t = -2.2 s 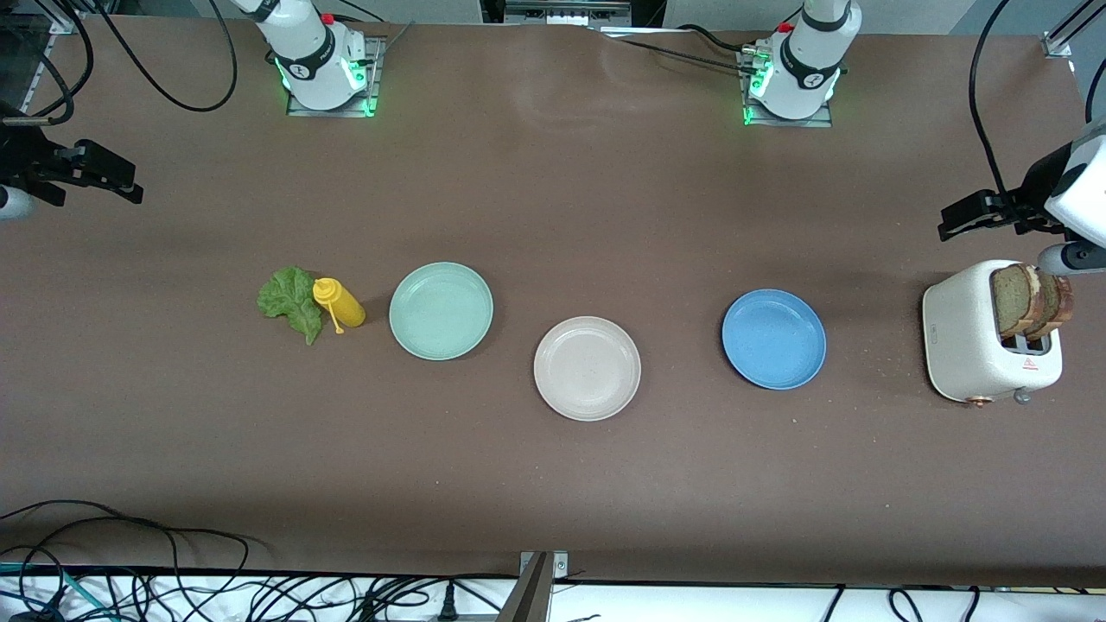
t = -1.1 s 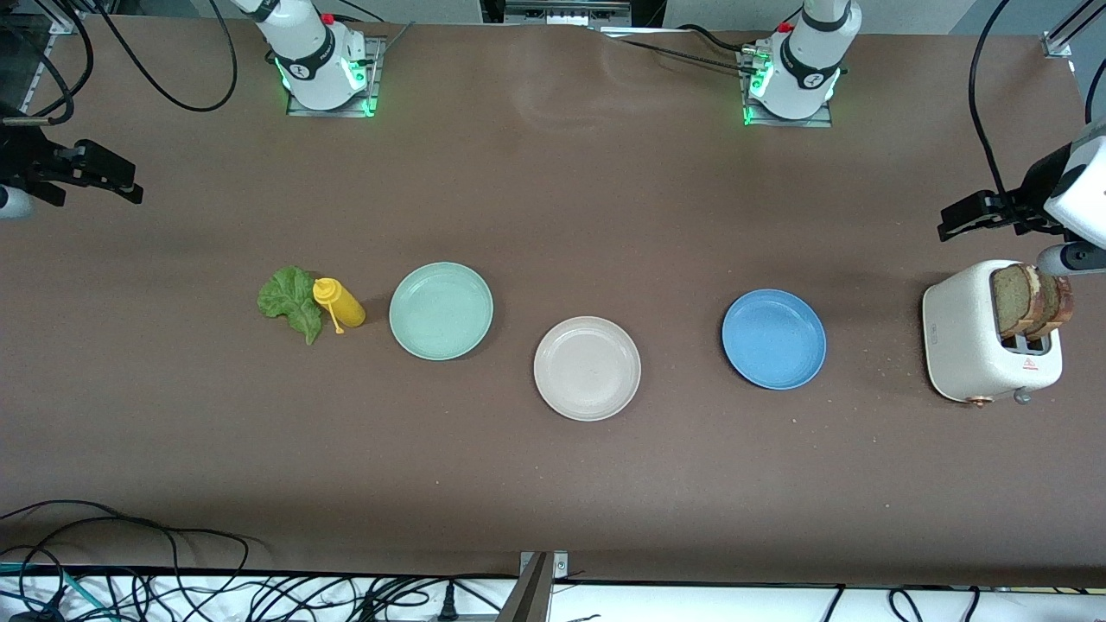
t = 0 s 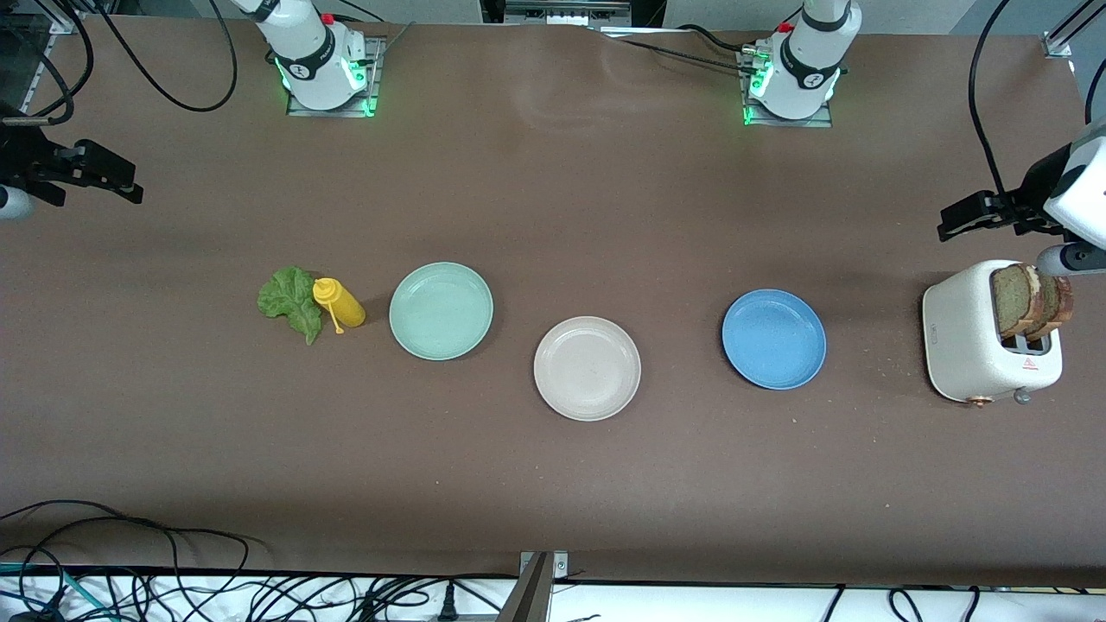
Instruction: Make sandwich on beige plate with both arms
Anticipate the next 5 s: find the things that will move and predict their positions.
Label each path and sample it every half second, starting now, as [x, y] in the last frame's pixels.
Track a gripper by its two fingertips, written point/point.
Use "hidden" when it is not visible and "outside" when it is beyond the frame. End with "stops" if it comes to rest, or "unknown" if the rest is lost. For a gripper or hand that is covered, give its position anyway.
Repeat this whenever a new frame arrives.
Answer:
light brown bread slice: [1009, 302] [1009, 302] [1009, 302] [1009, 302] [1009, 302] [1009, 302] [1009, 302] [1009, 302] [1009, 302] [1019, 302] [1039, 301]
robot's left gripper: [943, 233]/[1013, 227] [943, 233]/[1013, 227] [943, 233]/[1012, 227] [936, 245]/[1003, 238] [953, 272]/[1015, 262] [1011, 275]/[1074, 267] [1008, 292]/[1069, 289] [1001, 296]/[1059, 294] [990, 289]/[1046, 287] [1002, 280]/[1028, 280] [1026, 283]/[1034, 283]

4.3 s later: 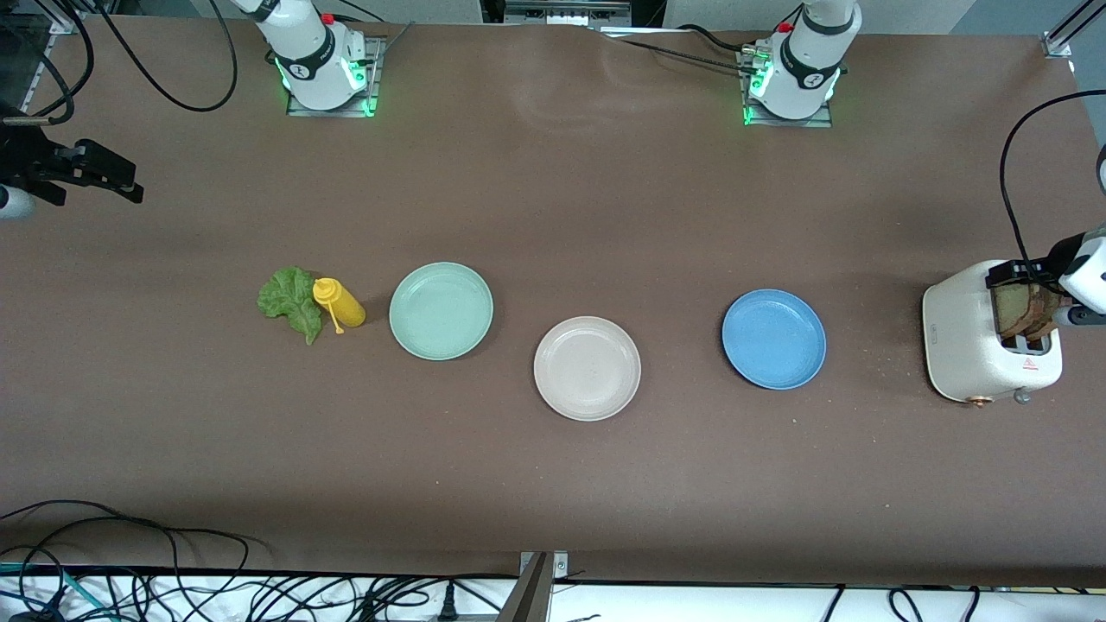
light brown bread slice: [1009, 302] [1030, 302] [1050, 301] [987, 306] [815, 319] [716, 323] [643, 347] [615, 355] [594, 361] [580, 365] [582, 368]
robot's left gripper: [988, 283]/[1033, 281] [1013, 280]/[1021, 280] [1063, 278]/[1070, 278] [1009, 277]/[1014, 278] [831, 297]/[834, 299] [739, 298]/[740, 299] [665, 323]/[667, 323] [625, 341]/[627, 342] [601, 343]/[604, 343] [591, 344]/[594, 344] [592, 345]/[604, 346]

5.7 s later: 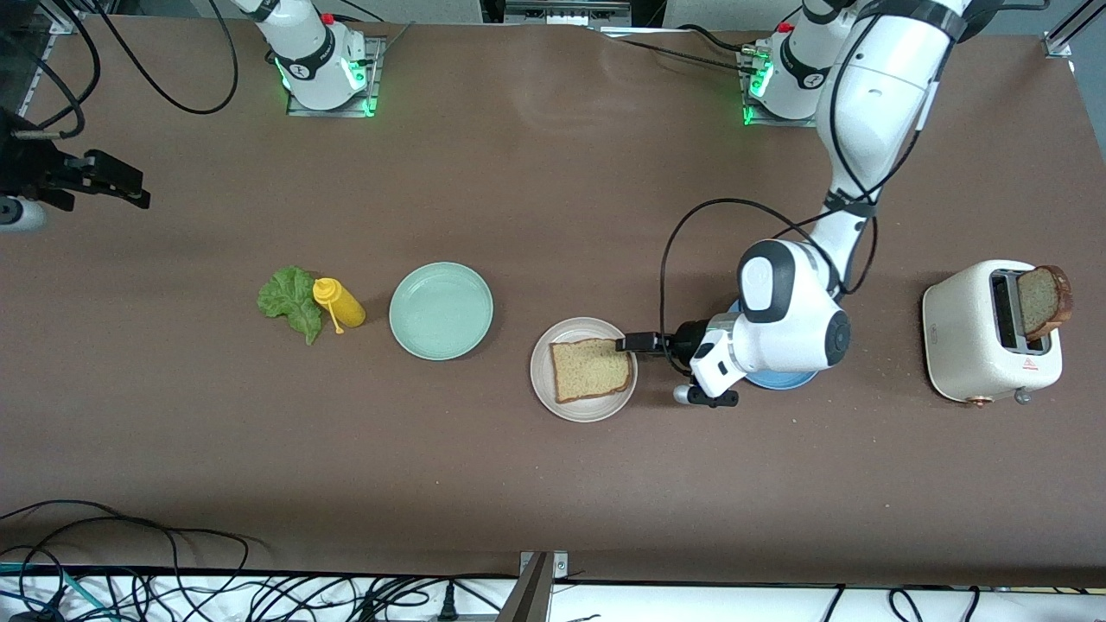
green lettuce leaf: [292, 302] [292, 302] [292, 302] [292, 302] [292, 302] [292, 302] [295, 305] [285, 313] [239, 313] [273, 304] [395, 296]
robot's left gripper: [619, 343]/[652, 349] [676, 337]/[716, 343] [779, 324]/[827, 328] [855, 314]/[910, 315] [900, 282]/[963, 280] [926, 250]/[992, 245] [915, 242]/[980, 238] [898, 240]/[959, 237] [907, 241]/[971, 239] [924, 219]/[992, 216] [940, 212]/[1011, 209]
robot's right gripper: [75, 205]/[145, 203] [103, 220]/[168, 218] [166, 254]/[220, 251] [218, 275]/[264, 271] [257, 284]/[299, 282] [273, 284]/[309, 282] [293, 285]/[302, 284] [282, 286]/[286, 286] [236, 281]/[240, 280] [258, 269]/[262, 269] [386, 263]/[391, 262]

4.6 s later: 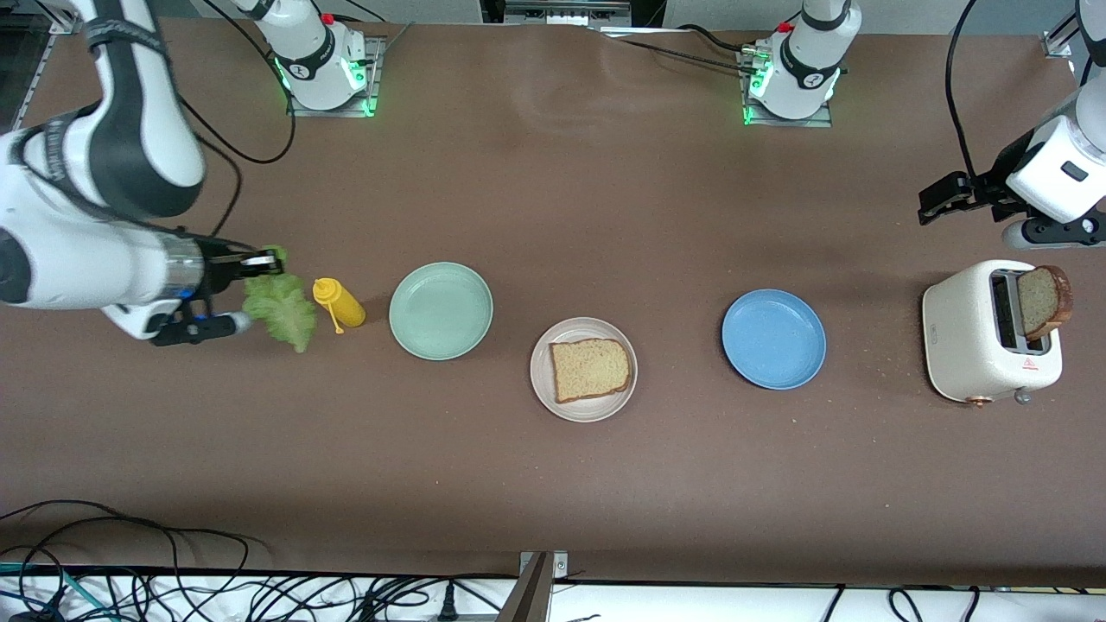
green lettuce leaf: [278, 302] [410, 296] [514, 332] [557, 351] [587, 358] [596, 354] stops
robot's left gripper: [924, 218]/[991, 215] [943, 210]/[1015, 208] [952, 207]/[1025, 204] [950, 208]/[1022, 204] [945, 211]/[1016, 208] stops
robot's right gripper: [270, 268]/[275, 267] [404, 263]/[408, 262] [503, 305]/[507, 303] [563, 332]/[566, 331] [578, 343]/[593, 336] [561, 346]/[603, 325] [464, 305]/[515, 287] [313, 279]/[371, 263] [199, 263]/[260, 248] [163, 264]/[226, 251] [160, 261]/[225, 247]

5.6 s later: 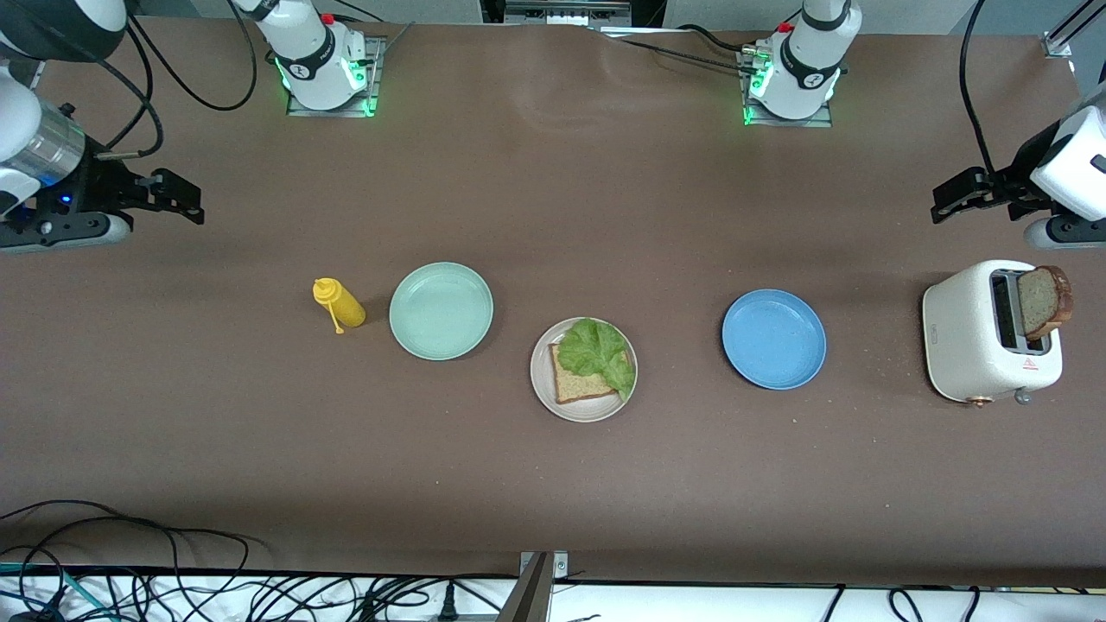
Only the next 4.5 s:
robot's right gripper: [135, 227]/[199, 220] [121, 217]/[188, 210] [112, 235]/[183, 225] [109, 226]/[179, 217] [129, 230]/[192, 221] [129, 230]/[192, 221] [129, 230]/[192, 221] [135, 234]/[197, 224] stops

